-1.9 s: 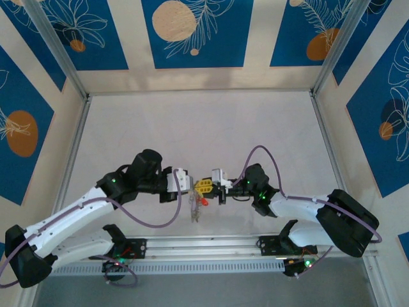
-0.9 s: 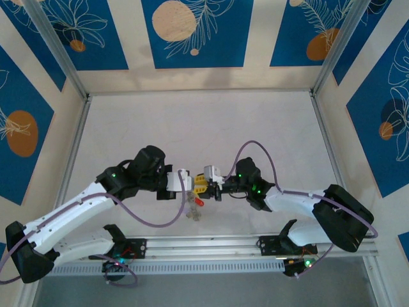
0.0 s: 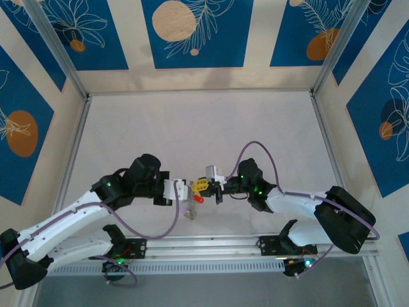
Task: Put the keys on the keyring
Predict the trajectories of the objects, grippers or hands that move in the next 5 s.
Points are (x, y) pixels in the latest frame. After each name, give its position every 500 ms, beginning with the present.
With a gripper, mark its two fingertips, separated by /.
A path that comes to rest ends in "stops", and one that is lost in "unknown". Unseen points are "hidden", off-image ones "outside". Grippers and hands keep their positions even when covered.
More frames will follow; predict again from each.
large metal keyring with keys: (190, 201) (192, 203) (190, 205) (192, 206) (190, 209) (190, 209) (191, 204) (193, 200) (197, 204) (203, 211) (205, 211)
robot's left gripper: (184, 189)/(184, 189) (186, 188)/(186, 188) (186, 189)/(186, 189) (188, 192)/(188, 192) (189, 191)/(189, 191) (186, 191)/(186, 191) (187, 190)/(187, 190) (189, 187)/(189, 187) (192, 189)/(192, 189) (197, 195)/(197, 195) (199, 194)/(199, 194)
robot's right gripper: (193, 187)/(193, 186) (194, 187)/(194, 186) (199, 193)/(199, 188) (196, 192)/(195, 183) (193, 193)/(193, 191) (195, 192)/(195, 191) (195, 192)/(194, 190) (204, 183)/(204, 173) (199, 188)/(197, 176) (196, 198)/(194, 184) (197, 194)/(197, 187)

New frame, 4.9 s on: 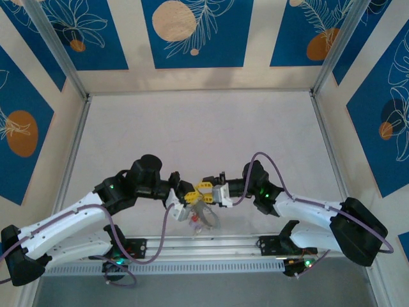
large metal keyring with keys: (205, 212) (206, 208) (206, 210) (203, 208) (203, 196) (203, 188) (198, 177) (192, 168) (196, 168) (203, 170) (209, 172)
key with yellow tag: (198, 191) (199, 191) (202, 191) (203, 188) (207, 176) (209, 165) hidden hidden hidden hidden (229, 159)
robot's left gripper: (198, 194)/(198, 194) (199, 194)/(199, 194) (201, 193)/(201, 193) (197, 188)/(194, 196) (185, 181)/(186, 193) (156, 156)/(175, 174) (113, 157)/(138, 152) (115, 163)/(137, 154) (118, 164)/(140, 156) (112, 158)/(135, 151) (112, 155)/(135, 151)
robot's right gripper: (197, 195)/(196, 187) (198, 192)/(198, 187) (198, 188)/(198, 188) (202, 183)/(202, 183) (206, 174)/(206, 173) (210, 162)/(210, 162) (199, 149)/(199, 149) (192, 140)/(192, 140) (217, 146)/(217, 146) (234, 152)/(234, 152) (241, 156)/(242, 149)

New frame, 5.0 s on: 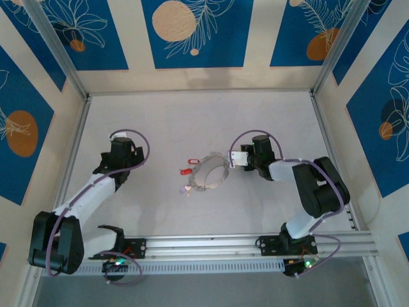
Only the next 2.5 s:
robot's left gripper: (112, 155)/(136, 151) (119, 148)/(143, 150) (127, 148)/(149, 152) (121, 147)/(143, 149) stops
robot's right gripper: (241, 156)/(242, 148) (244, 135)/(259, 121) (253, 149)/(274, 143) (255, 146)/(276, 142) (261, 141)/(281, 141) (260, 142)/(281, 142)

